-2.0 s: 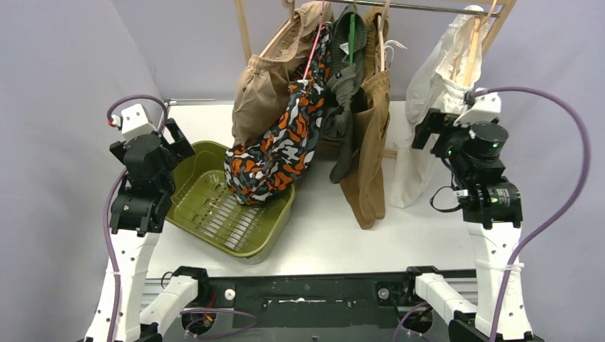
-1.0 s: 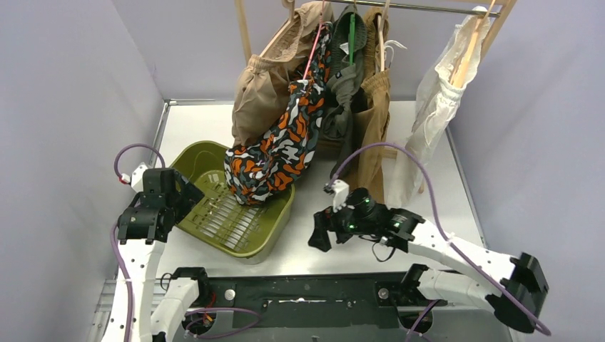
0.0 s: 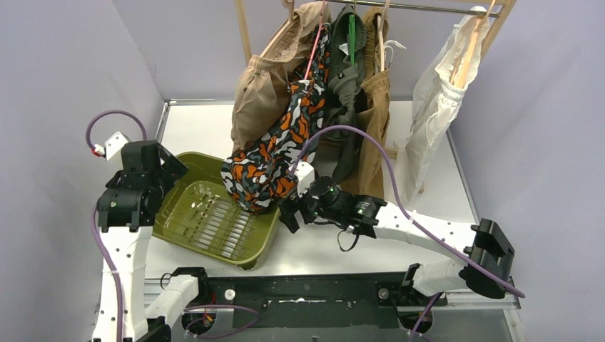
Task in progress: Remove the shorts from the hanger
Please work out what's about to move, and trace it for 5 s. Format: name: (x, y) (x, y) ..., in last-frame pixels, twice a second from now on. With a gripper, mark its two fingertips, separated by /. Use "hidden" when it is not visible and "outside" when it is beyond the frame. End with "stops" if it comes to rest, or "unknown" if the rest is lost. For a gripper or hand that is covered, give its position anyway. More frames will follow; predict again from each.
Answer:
green plastic basket: (216, 211) (216, 211) (218, 209) (219, 207) (221, 202) (226, 189) (226, 189) (222, 184) (211, 173) (209, 172) (202, 170)
orange camouflage shorts: (282, 142) (282, 142) (294, 136) (309, 128) (321, 125) (329, 132) stops
robot's left gripper: (150, 191)/(175, 168) (155, 228)/(179, 203) (172, 240)/(192, 216) (184, 242)/(201, 220) (180, 234)/(195, 217) (173, 204)/(193, 188) (165, 202)/(186, 182) (182, 214)/(201, 194) (165, 180)/(184, 162) (146, 184)/(167, 163) (143, 189)/(166, 168)
robot's right gripper: (282, 217)/(301, 198) (242, 218)/(256, 187) (256, 184)/(273, 166) (305, 151)/(324, 139) (323, 158)/(343, 142) (285, 180)/(306, 163) (276, 167)/(299, 153) (259, 193)/(277, 180) (246, 191)/(264, 181) (254, 195)/(274, 183) (232, 196)/(248, 186)

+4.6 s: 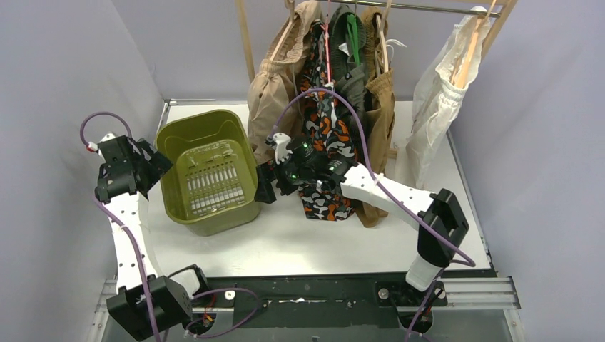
green plastic basket: (209, 172) (200, 169) (193, 168) (192, 170) (192, 170) (191, 166) (187, 155) stops
robot's left gripper: (145, 186)/(166, 165) (149, 194)/(170, 172) (174, 204)/(193, 183) (168, 193)/(187, 173) (179, 210)/(195, 187) (182, 209)/(198, 187) (172, 205)/(191, 186) (162, 192)/(182, 172) (168, 182)/(188, 163) (178, 180)/(198, 162) (181, 183)/(201, 165)
robot's right gripper: (257, 198)/(276, 186) (225, 194)/(241, 184) (253, 192)/(272, 175) (282, 189)/(304, 172) (284, 184)/(308, 168) (308, 174)/(335, 163) (324, 216)/(345, 201) (366, 193)/(396, 194) (411, 155)/(445, 166) (429, 105)/(467, 119) (445, 99)/(462, 105)

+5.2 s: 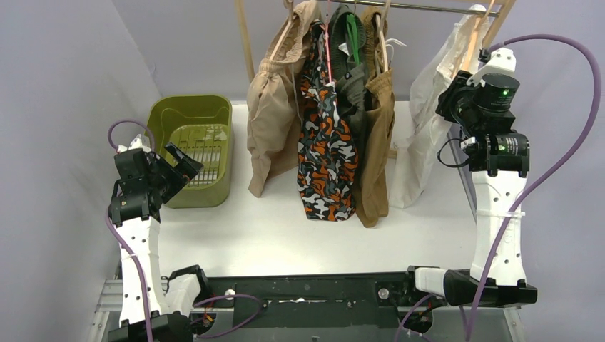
white shorts: (435, 106) (435, 109) (435, 112) (430, 109) (423, 106) (418, 102) (419, 101) (423, 103) (429, 107) (421, 154) (402, 212)
peach plastic hanger: (470, 49) (469, 50) (467, 51) (457, 51) (446, 50) (436, 47) (435, 45) (440, 44) (446, 47) (434, 103) (403, 175)
robot's left gripper: (181, 182)/(201, 165) (184, 185)/(203, 167) (184, 183)/(203, 166) (183, 182)/(203, 164) (185, 184)/(203, 166) (186, 185)/(205, 168) (188, 184)/(206, 167) (188, 183)/(206, 166) (189, 183)/(207, 166) (193, 183)/(210, 166) (203, 186)/(220, 171)
robot's right gripper: (445, 97)/(452, 99) (446, 95)/(453, 96) (450, 87)/(457, 88) (444, 84)/(451, 85) (419, 95)/(435, 98) (421, 87)/(428, 89) (422, 81)/(425, 82) (441, 70)/(446, 70) (446, 73)/(451, 73) (430, 130)/(435, 130) (405, 206)/(410, 207)

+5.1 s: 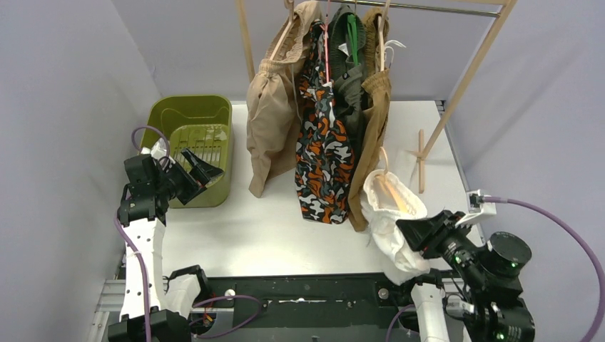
white shorts: (397, 227) (375, 246) (372, 227) (374, 210) (382, 212) (375, 222) (368, 232) (363, 237) (362, 236) (360, 235) (350, 233)
peach plastic hanger: (393, 194) (362, 199) (359, 177) (378, 143) (384, 145) (364, 161) (344, 178) (331, 188) (330, 187) (327, 185) (314, 183)
orange camouflage shorts: (322, 134) (309, 133) (304, 127) (308, 122) (318, 117) (317, 117) stops
brown shorts: (372, 124) (361, 119) (361, 116) (367, 112) (373, 112) (368, 113) (363, 114) (360, 115) stops
robot's left gripper: (206, 185)/(222, 171) (219, 180)/(232, 171) (245, 177)/(256, 172) (242, 159)/(253, 157) (243, 158)/(255, 153) (249, 163)/(262, 160) (292, 180)/(307, 182) (304, 173)/(315, 173) (311, 169)/(318, 170) (310, 165)/(321, 166) (309, 162)/(310, 163)
robot's right gripper: (401, 219)/(405, 219) (383, 223)/(385, 222) (385, 209)/(387, 208) (409, 161)/(409, 162) (404, 164)/(405, 165) (381, 192)/(384, 192) (361, 192)/(363, 192) (351, 194)/(353, 193) stops

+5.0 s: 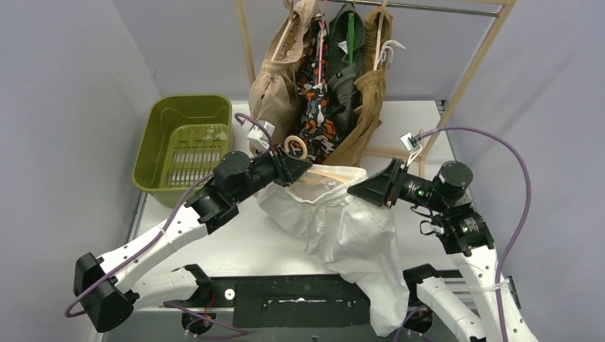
white shorts: (349, 232) (291, 187) (286, 224) (286, 226) (287, 225) (287, 224) (285, 227) (282, 232) (282, 235) (286, 238) (288, 237)
peach plastic hanger: (313, 183) (272, 142) (299, 193) (302, 193) (307, 191) (312, 189) (313, 192) (318, 208) (331, 217) (343, 229) (356, 236)
robot's left gripper: (307, 160)/(308, 161) (247, 116)/(250, 117) (288, 175)/(289, 176) (290, 176)/(292, 177) (288, 179)/(290, 179) (282, 176)/(283, 177) (285, 178)/(287, 178) (304, 192)/(305, 192) (308, 196)/(309, 197) (302, 194)/(316, 205) (295, 210)/(314, 215)
robot's right gripper: (348, 187)/(351, 186) (368, 146)/(386, 143) (364, 177)/(381, 182) (327, 185)/(350, 189) (345, 188)/(346, 188) (371, 197)/(371, 197) (364, 197)/(380, 205) (353, 200)/(374, 191) (344, 229)/(349, 223) (357, 240)/(359, 238) (367, 247)/(369, 247)

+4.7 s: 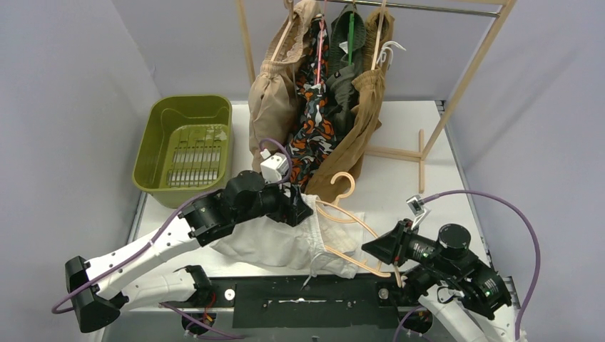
peach plastic hanger: (350, 235) (362, 236) (385, 228) (413, 204) (426, 161) (426, 110) (426, 66) (428, 57) (429, 47) (434, 40) (446, 51)
robot's left gripper: (293, 201)/(311, 210) (302, 216)/(306, 216) (291, 212)/(292, 212) (288, 218)/(288, 218) (288, 217)/(288, 217) (286, 215)/(286, 215) stops
robot's right gripper: (363, 244)/(365, 243) (371, 249)/(373, 249) (400, 250)/(403, 250) (431, 231)/(435, 233) (431, 180)/(436, 181) (424, 140)/(430, 140) (425, 99)/(431, 99) (432, 80)/(438, 80) (440, 72)/(446, 73) (422, 105)/(450, 108) (422, 156)/(452, 161)

